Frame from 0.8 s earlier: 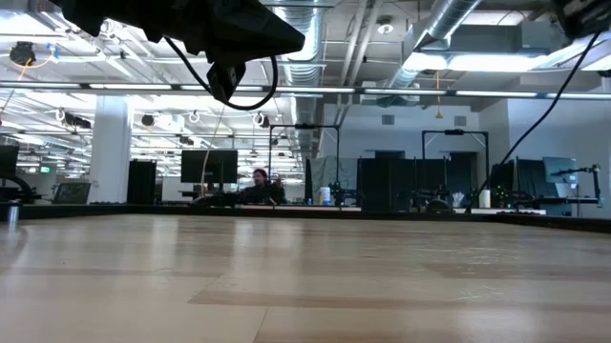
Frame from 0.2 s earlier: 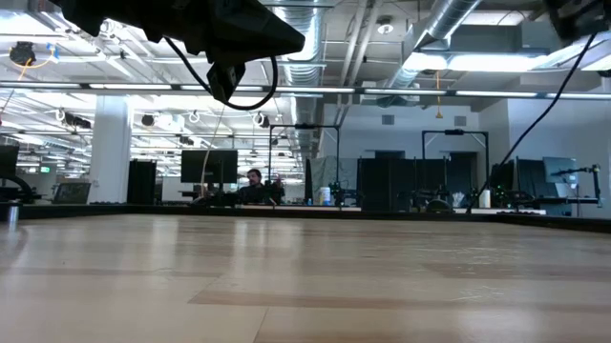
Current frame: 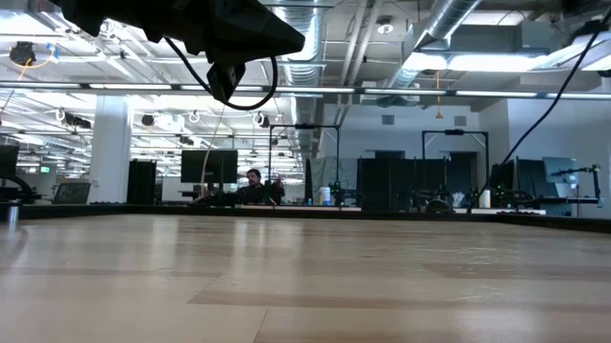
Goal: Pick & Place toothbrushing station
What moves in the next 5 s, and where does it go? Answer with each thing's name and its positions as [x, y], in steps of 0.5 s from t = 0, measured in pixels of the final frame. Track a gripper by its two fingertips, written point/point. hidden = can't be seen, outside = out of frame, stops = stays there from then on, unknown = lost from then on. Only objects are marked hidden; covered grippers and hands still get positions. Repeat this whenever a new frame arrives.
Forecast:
robot's left gripper: [304, 46]/[304, 46] [304, 46]/[304, 46] [305, 50]/[305, 50] [306, 54]/[306, 54] [306, 55]/[306, 55] [303, 53]/[303, 53] [229, 71]/[229, 71] [184, 51]/[184, 51] [160, 50]/[159, 50] [157, 57]/[156, 57] [162, 86]/[162, 86]
robot's right gripper: outside outside outside [447, 66]/[446, 68] [452, 88]/[450, 91] [459, 111]/[457, 114] [482, 88]/[478, 91] [483, 88]/[479, 91] [490, 80]/[486, 84] [485, 96]/[481, 100] [484, 99]/[481, 103]

